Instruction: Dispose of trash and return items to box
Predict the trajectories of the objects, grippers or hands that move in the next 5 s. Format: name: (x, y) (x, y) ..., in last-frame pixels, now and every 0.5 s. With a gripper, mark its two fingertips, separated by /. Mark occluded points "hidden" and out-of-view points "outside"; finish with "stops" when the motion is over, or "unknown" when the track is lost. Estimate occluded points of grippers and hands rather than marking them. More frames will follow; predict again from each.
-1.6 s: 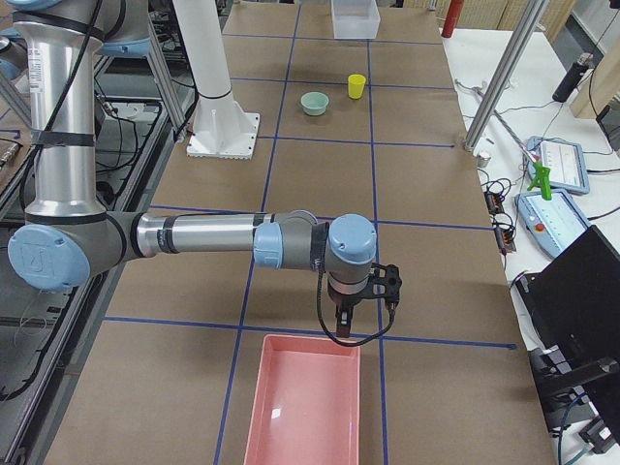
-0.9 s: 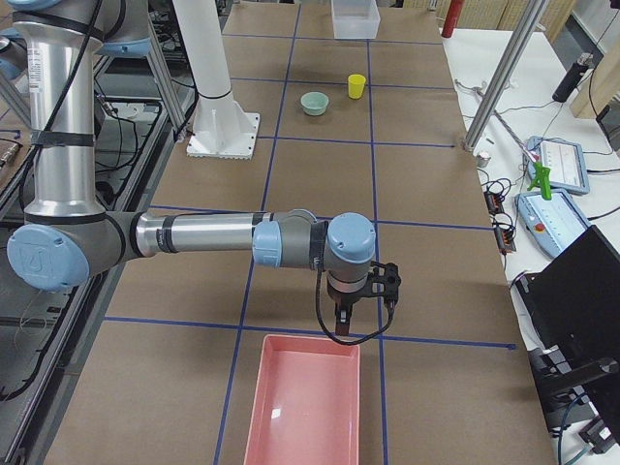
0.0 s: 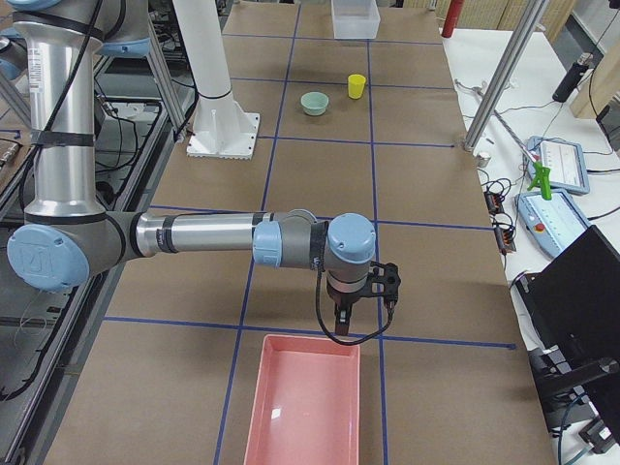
robot's left gripper: outside/(355, 4) outside/(355, 3) outside/(355, 3) outside/(356, 4) outside/(362, 5) (355, 22)/(360, 28) (349, 50)/(355, 57) (352, 65)/(359, 73) (350, 74)/(356, 82) (350, 81)/(353, 86) (349, 83)/(350, 83)
robot's right gripper: (344, 293)/(341, 329) (344, 293)/(341, 329) (343, 293)/(341, 328) (346, 288)/(345, 323) (346, 285)/(346, 320) (344, 283)/(345, 317) (344, 280)/(345, 314) (345, 276)/(346, 310) (344, 273)/(346, 306) (343, 269)/(345, 302) (343, 257)/(346, 288)

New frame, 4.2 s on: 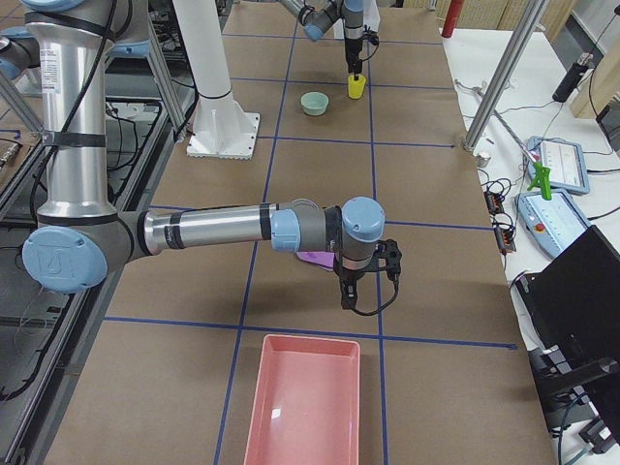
yellow cup: (356, 86) (353, 82) (350, 77) (357, 56) (366, 31) (374, 10) hidden hidden hidden (362, 2) (359, 6)
purple cloth: (325, 246) (325, 246) (325, 246) (325, 246) (325, 246) (325, 246) (325, 246) (325, 247) (326, 239) (326, 219) (330, 213)
robot's left gripper: (350, 77)/(355, 85) (350, 83)/(352, 86) (347, 78)/(347, 78) (355, 57)/(356, 57) (367, 32)/(367, 32) (371, 6)/(371, 6) outside outside outside outside (356, 2)/(356, 2)
robot's right gripper: (343, 271)/(345, 304) (342, 267)/(345, 299) (344, 249)/(346, 279) (346, 229)/(351, 255) (342, 218)/(352, 240) (331, 218)/(343, 238) (327, 228)/(338, 248) (329, 241)/(333, 247) (329, 229)/(329, 230) (330, 207)/(330, 208) (337, 200)/(337, 201)

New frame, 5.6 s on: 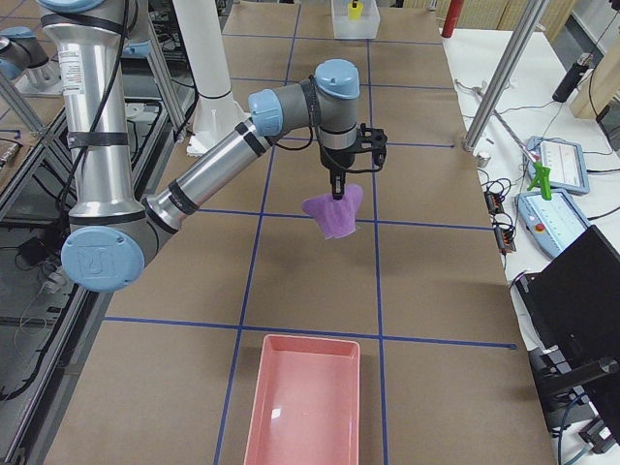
purple cloth: (334, 211) (337, 231) (339, 256) (337, 294) (329, 359) (323, 411) (314, 426) stops
robot's left gripper: (352, 13)/(352, 13) (348, 18)/(348, 18) (354, 9)/(354, 15) outside (365, 2)/(371, 8) (354, 37)/(361, 42) (341, 53)/(348, 60) (326, 72)/(332, 80) (311, 89)/(315, 98) (309, 100)/(313, 107) (311, 103)/(311, 104)
robot's right gripper: (338, 199)/(338, 200) (341, 202)/(341, 202) (343, 222)/(343, 223) (344, 278)/(344, 279) (338, 356)/(338, 357) (332, 407)/(332, 408) (317, 406)/(317, 424) (325, 356)/(326, 398) (337, 301)/(336, 340) (339, 274)/(338, 311) (339, 272)/(338, 309)

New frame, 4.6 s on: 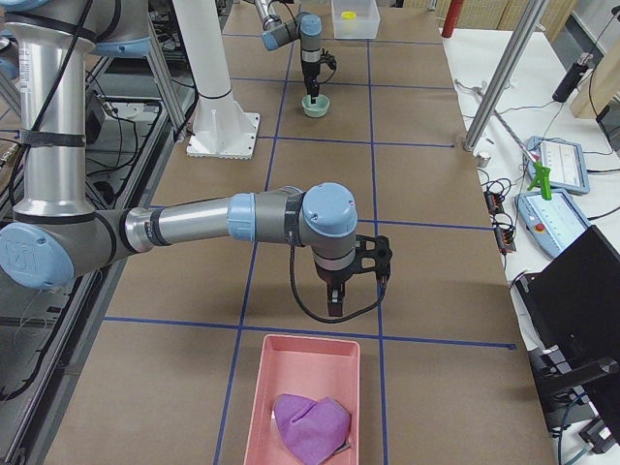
light green bowl: (315, 105) (314, 100) (323, 85) (346, 52) (370, 19) hidden hidden hidden hidden (355, 9) (353, 11)
robot's left gripper: (310, 102)/(313, 107) (310, 102)/(310, 102) (316, 87)/(316, 87) (343, 56)/(344, 56) (366, 16)/(366, 16) outside outside outside outside outside outside
robot's right gripper: (339, 273)/(338, 310) (339, 272)/(338, 309) (337, 275)/(335, 312) (332, 282)/(331, 318) (329, 285)/(327, 320) (329, 285)/(326, 318) (330, 284)/(328, 318) (332, 285)/(330, 319) (332, 285)/(330, 318) (333, 284)/(331, 317) (335, 282)/(334, 315)

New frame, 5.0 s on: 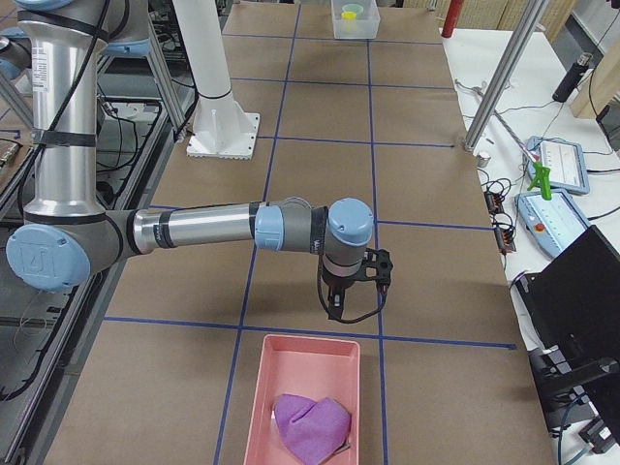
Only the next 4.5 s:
robot's left gripper: outside outside outside (366, 8)/(368, 14) (363, 3)/(362, 11) outside/(357, 1) stops
robot's right gripper: (335, 281)/(334, 315) (338, 284)/(338, 318) (335, 293)/(332, 328) (331, 297)/(328, 332) stops

